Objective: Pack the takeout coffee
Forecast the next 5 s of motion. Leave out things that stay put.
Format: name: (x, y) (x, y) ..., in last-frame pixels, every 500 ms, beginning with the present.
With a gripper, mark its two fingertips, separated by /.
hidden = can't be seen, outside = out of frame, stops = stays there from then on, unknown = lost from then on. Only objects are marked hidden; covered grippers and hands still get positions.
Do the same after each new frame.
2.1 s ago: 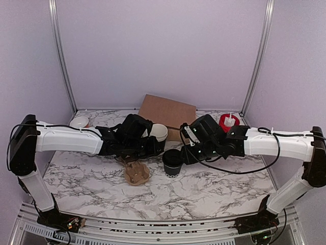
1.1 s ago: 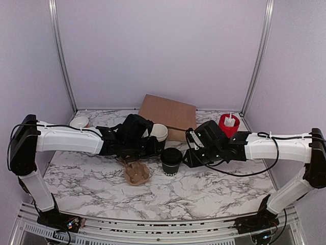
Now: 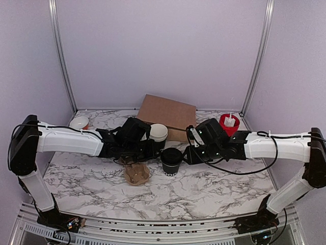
robot's left gripper: (156, 155)/(160, 153) (157, 155)/(161, 154) (157, 155)/(161, 154) (157, 155)/(161, 154) (157, 155)/(161, 154) (156, 155)/(161, 154) (158, 154)/(162, 152) (156, 151)/(160, 150) (145, 143)/(155, 140) (136, 140)/(150, 135) (133, 140)/(147, 135)
robot's right gripper: (182, 157)/(187, 157) (181, 158)/(186, 157) (180, 159)/(185, 158) (180, 158)/(185, 158) (180, 156)/(185, 156) (180, 154)/(185, 153) (182, 153)/(187, 153) (182, 150)/(192, 149) (166, 150)/(182, 147) (164, 152)/(182, 148) (163, 153)/(180, 148)

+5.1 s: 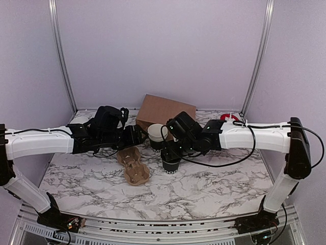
black lidded coffee cup: (171, 159) (170, 159) (170, 159) (170, 159) (175, 160) (196, 160) (232, 157) (234, 157) stops
robot's right gripper: (164, 153)/(180, 148) (163, 154)/(179, 150) (162, 154)/(177, 149) (162, 155)/(179, 150) (165, 155)/(180, 150) (190, 155)/(205, 151) (228, 150)/(242, 151) (230, 150)/(248, 152) (230, 150)/(250, 152) (231, 150)/(252, 152) (232, 147)/(253, 149)

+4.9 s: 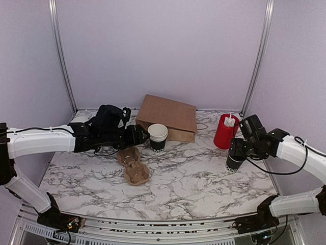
brown paper bag: (166, 119) (166, 119) (166, 119) (166, 119) (166, 119) (166, 119) (165, 113) (164, 105) (168, 98) (182, 97) (194, 107)
robot's left gripper: (135, 140)/(149, 136) (135, 140)/(148, 135) (124, 134)/(138, 128) (112, 134)/(125, 126) (107, 130)/(121, 123) (106, 130)/(120, 123) (104, 127)/(117, 120) (102, 127)/(116, 119) (102, 126)/(116, 119) (102, 128)/(116, 120) (105, 129)/(119, 122)
robot's right gripper: (232, 148)/(252, 150) (232, 143)/(252, 146) (211, 122)/(232, 124) (187, 116)/(204, 122) (184, 114)/(200, 120) (183, 122)/(197, 128) (182, 118)/(187, 121) (181, 99)/(181, 99) (180, 80)/(180, 80) (190, 77)/(190, 77) (194, 87)/(194, 87)

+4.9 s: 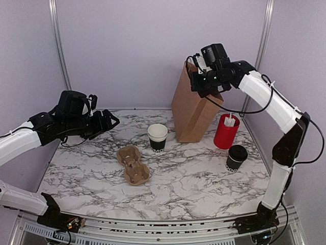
brown paper bag: (195, 105) (191, 117) (193, 135) (191, 137) (191, 138) (191, 138) (191, 138) (193, 138) (197, 139) (200, 141) (197, 141)
robot's left gripper: (105, 129)/(118, 121) (108, 131)/(121, 124) (111, 130)/(124, 123) (111, 129)/(125, 122) (112, 128)/(125, 121) (111, 128)/(125, 121) (111, 130)/(124, 122) (111, 131)/(124, 123) (114, 135)/(128, 128) (119, 143)/(133, 141) (125, 152)/(141, 159)
robot's right gripper: (193, 86)/(193, 86) (198, 94)/(198, 94) (192, 113)/(192, 113) (173, 115)/(186, 112) (187, 84)/(203, 84) (204, 91)/(220, 92) (201, 107)/(211, 106) (206, 109)/(206, 109) (211, 106)/(211, 106) (197, 118)/(197, 118) (192, 122)/(193, 122)

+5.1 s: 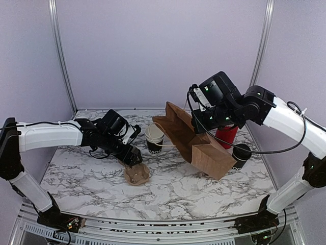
brown paper bag: (196, 141) (194, 140) (194, 139) (195, 140) (197, 142) (192, 145) (187, 145) stops
cardboard cup carrier: (133, 165) (133, 165) (133, 166) (131, 165) (124, 153) (121, 129) (137, 115) (161, 123) (170, 131) (172, 130) (177, 130)
robot's left gripper: (126, 153)/(141, 161) (128, 161)/(139, 174) (130, 164)/(138, 174) (128, 163)/(135, 170) (121, 147)/(129, 153) (112, 114)/(121, 119) (142, 112)/(151, 118) (163, 117)/(171, 122) (169, 130)/(177, 135) (169, 128)/(178, 132) (174, 124)/(183, 128)
robot's right gripper: (192, 123)/(193, 123) (195, 122)/(195, 122) (196, 121)/(196, 121) (196, 121)/(196, 121) (192, 125)/(193, 125) (183, 129)/(183, 128) (178, 125)/(179, 125) (180, 120)/(180, 120) (183, 119)/(184, 119) (187, 121)/(187, 121) (190, 122)/(190, 122)

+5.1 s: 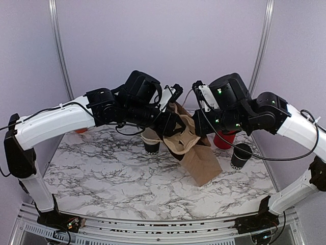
brown paper bag: (188, 145) (188, 145) (188, 144) (188, 145) (188, 146) (192, 148) (197, 151) (197, 153) (195, 157) (193, 159) (193, 159)
cardboard cup carrier: (178, 130) (178, 128) (176, 126) (177, 125) (178, 124) (184, 139) (188, 144) (189, 146) (190, 151) (193, 161) (194, 164)
robot's left gripper: (175, 124)/(185, 128) (171, 124)/(181, 129) (168, 122)/(179, 127) (168, 121)/(179, 126) (170, 119)/(180, 124) (177, 129)/(186, 136) (182, 134)/(192, 142) (184, 135)/(193, 143) (184, 135)/(192, 145) (184, 135)/(192, 146) (184, 133)/(196, 148)
robot's right gripper: (190, 122)/(190, 122) (192, 120)/(192, 120) (193, 120)/(193, 120) (194, 121)/(195, 121) (195, 122)/(195, 122) (194, 120)/(194, 120) (195, 118)/(196, 118) (196, 120)/(197, 120) (196, 125)/(197, 125) (193, 129)/(194, 129) (195, 128)/(195, 128)

